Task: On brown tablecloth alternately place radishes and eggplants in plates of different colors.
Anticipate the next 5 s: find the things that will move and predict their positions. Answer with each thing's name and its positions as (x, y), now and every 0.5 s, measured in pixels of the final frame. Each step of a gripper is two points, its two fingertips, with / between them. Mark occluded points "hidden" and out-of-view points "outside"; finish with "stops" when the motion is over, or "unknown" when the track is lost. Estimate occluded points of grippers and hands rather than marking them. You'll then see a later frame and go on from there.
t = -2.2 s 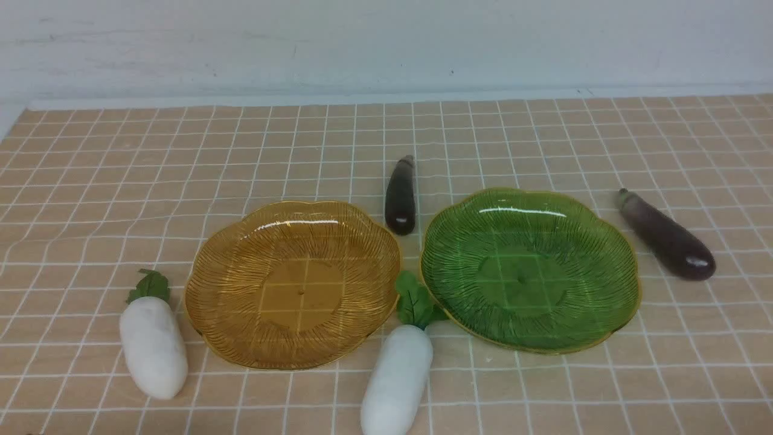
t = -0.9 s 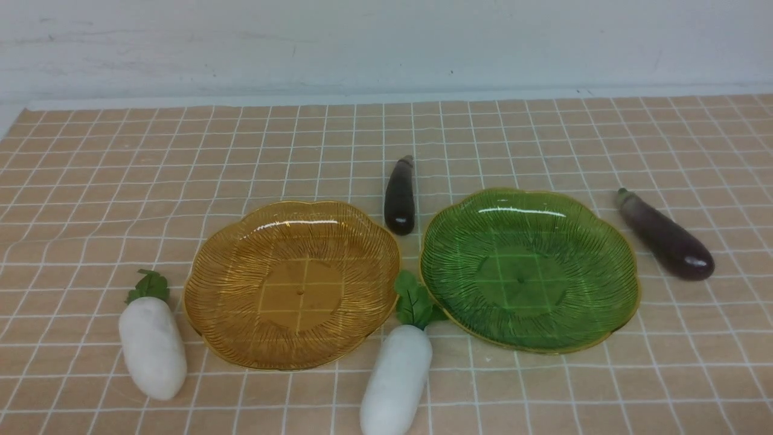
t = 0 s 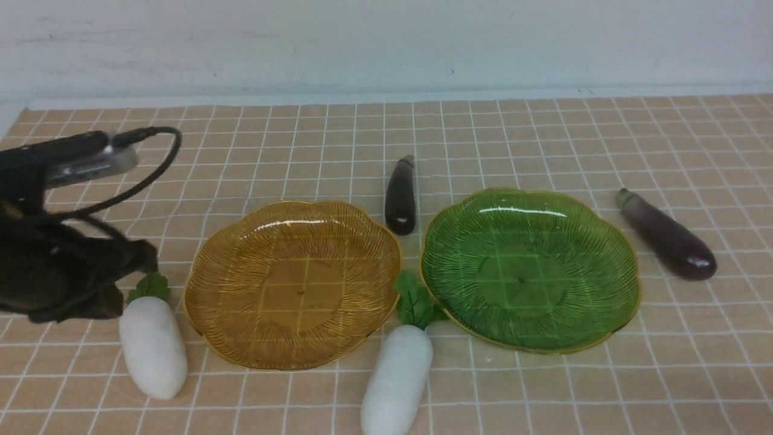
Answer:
white radish with green leaves: (152, 340) (152, 340) (152, 340) (154, 320) (157, 271) (195, 261) (256, 278) (272, 283) stops
purple eggplant: (669, 238) (669, 238) (669, 238) (669, 238) (669, 238) (669, 238) (669, 238) (670, 239) (659, 182) (609, 193) (561, 248)
robot's left gripper: (117, 308)/(118, 308) (157, 292)/(158, 292) (127, 314)/(167, 298) (119, 335)/(180, 316) (104, 279)/(143, 271) (264, 233)/(300, 237) (237, 191)/(279, 198) (218, 271)/(218, 271) (303, 382)/(305, 383) (373, 385)/(432, 411) (383, 416)/(418, 428)
robot's right gripper: outside outside outside outside outside (760, 198)/(762, 198) (663, 219)/(717, 210) (653, 237)/(685, 232) (585, 181)/(618, 185) (545, 244)/(599, 246) (518, 139)/(567, 144)

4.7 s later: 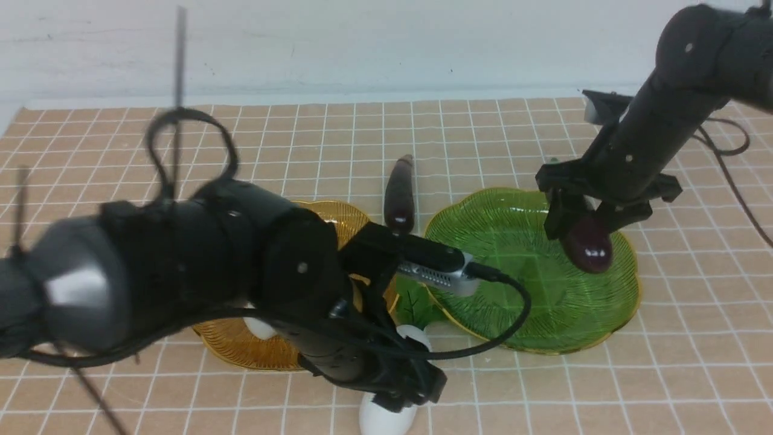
white radish with green leaves: (401, 364) (396, 351) (390, 338) (351, 295) (314, 257) (312, 275) (310, 294) stops
purple eggplant: (580, 226) (548, 263) (517, 300) (511, 307) stops
dark purple eggplant: (401, 198) (401, 198) (401, 198) (401, 198) (400, 198) (393, 198) (386, 197) (389, 188) (405, 121) (460, 168) (492, 210)
robot's left gripper: (380, 391)/(435, 414) (375, 395)/(412, 407) (296, 281)/(332, 284) (299, 292)/(347, 297) (275, 260)/(326, 269) (267, 270)/(318, 280) (259, 260)/(312, 269) (236, 274)/(292, 283) (233, 279)/(290, 286) (220, 302)/(278, 310) (212, 290)/(254, 295)
robot's right gripper: (543, 220)/(601, 219) (516, 123)/(560, 129) (456, 89)/(498, 91) (381, 157)/(417, 151) (379, 204)/(414, 196) (379, 214)/(406, 205) (401, 163)/(431, 151) (410, 145)/(444, 135) (484, 209)/(517, 192) (499, 221)/(537, 205) (531, 187)/(576, 168)

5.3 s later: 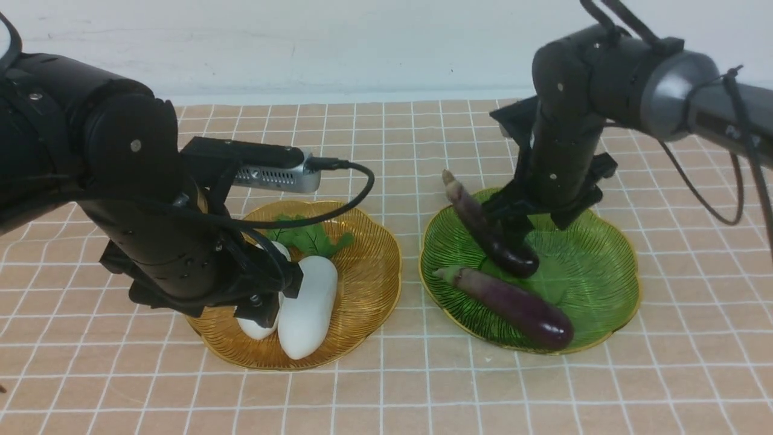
dark purple eggplant: (492, 232) (489, 234) (486, 237) (486, 236) (543, 223) (554, 249) (562, 247) stops
robot's left gripper: (209, 293)/(233, 296) (203, 298)/(227, 301) (198, 304)/(222, 308) (198, 305)/(222, 308) (188, 306)/(211, 310) (134, 274)/(134, 274) (90, 389)/(90, 389) (70, 395)/(70, 395) (49, 391)/(49, 391) outside outside
robot's right gripper: (492, 237)/(529, 220) (469, 257)/(503, 242) (505, 235)/(533, 223) (539, 257)/(569, 248) (560, 218)/(618, 203) outside outside outside stops

